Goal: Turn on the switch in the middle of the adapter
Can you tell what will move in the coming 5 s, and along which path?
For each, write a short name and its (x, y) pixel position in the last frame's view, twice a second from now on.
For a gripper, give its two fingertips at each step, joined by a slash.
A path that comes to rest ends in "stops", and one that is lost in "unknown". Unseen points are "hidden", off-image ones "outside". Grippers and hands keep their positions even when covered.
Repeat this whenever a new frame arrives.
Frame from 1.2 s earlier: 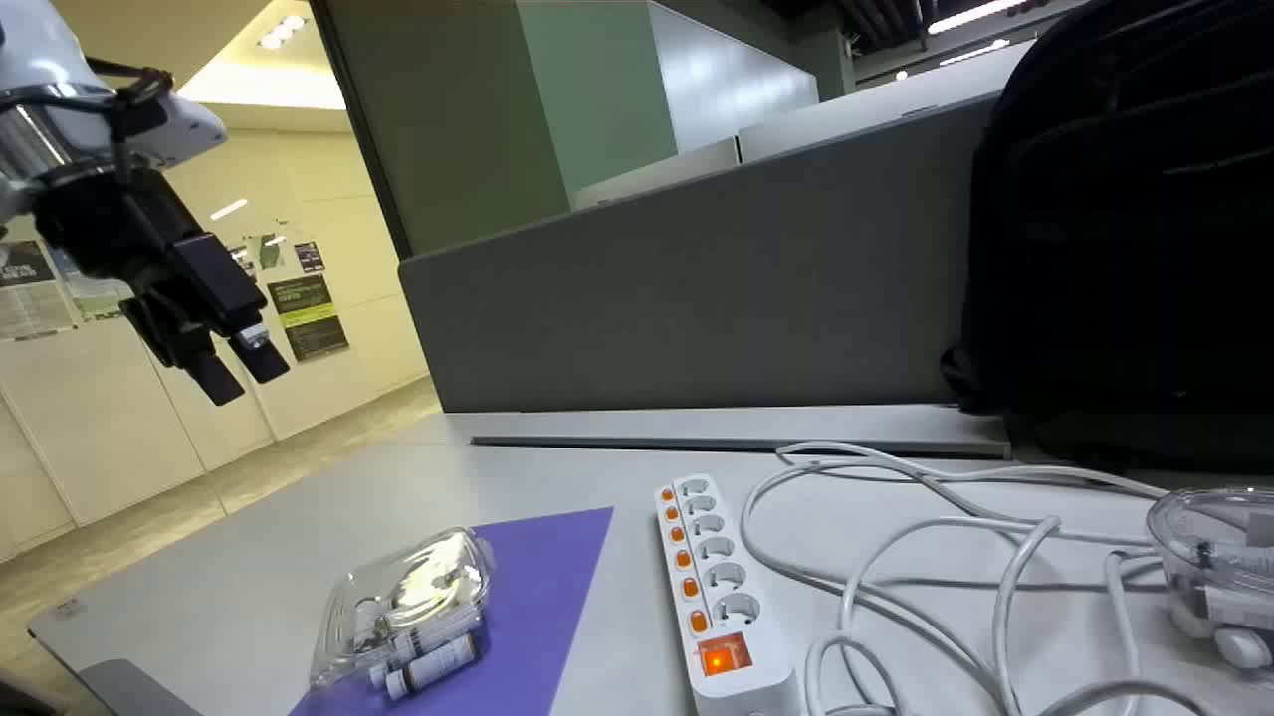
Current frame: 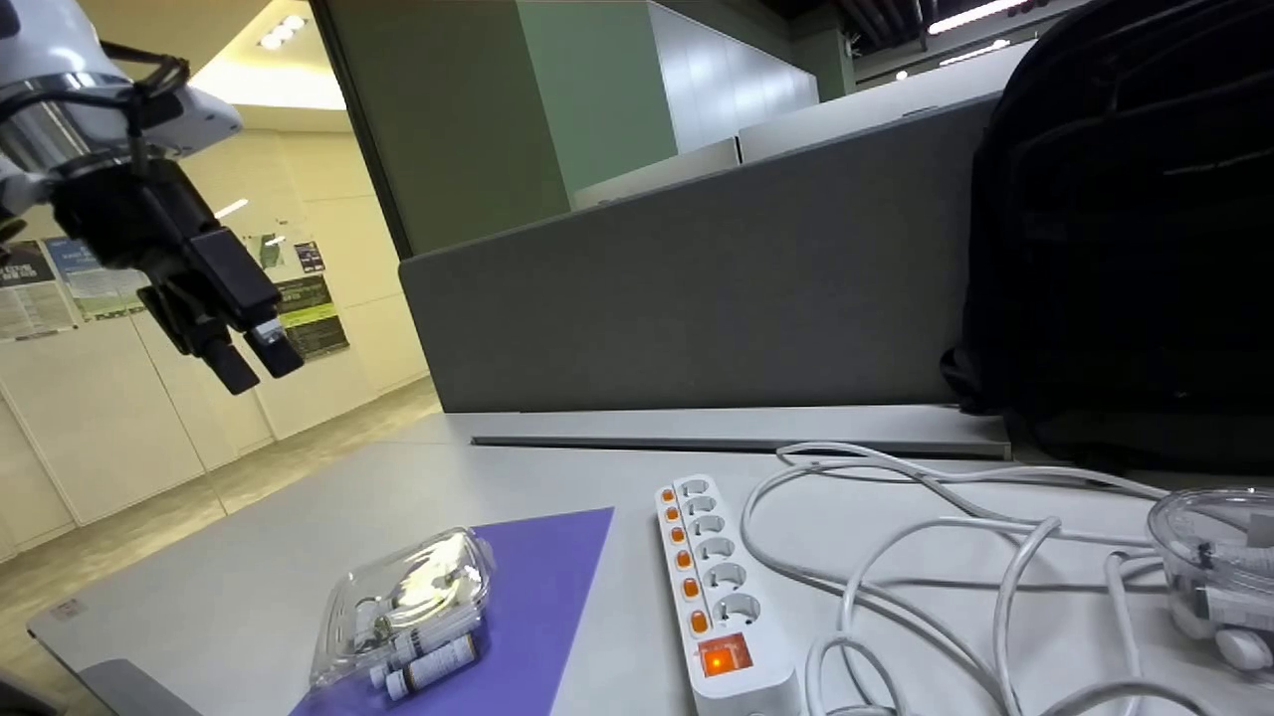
black robot gripper: (251, 386)/(277, 374) (365, 365)/(389, 378) (470, 368)/(486, 375) (569, 372)/(577, 372) (600, 378)/(608, 378) (621, 408)/(629, 408) (654, 450)/(662, 450) (664, 499)/(672, 499) (670, 535)/(678, 535) (673, 548)/(681, 548) (675, 556)/(682, 556)

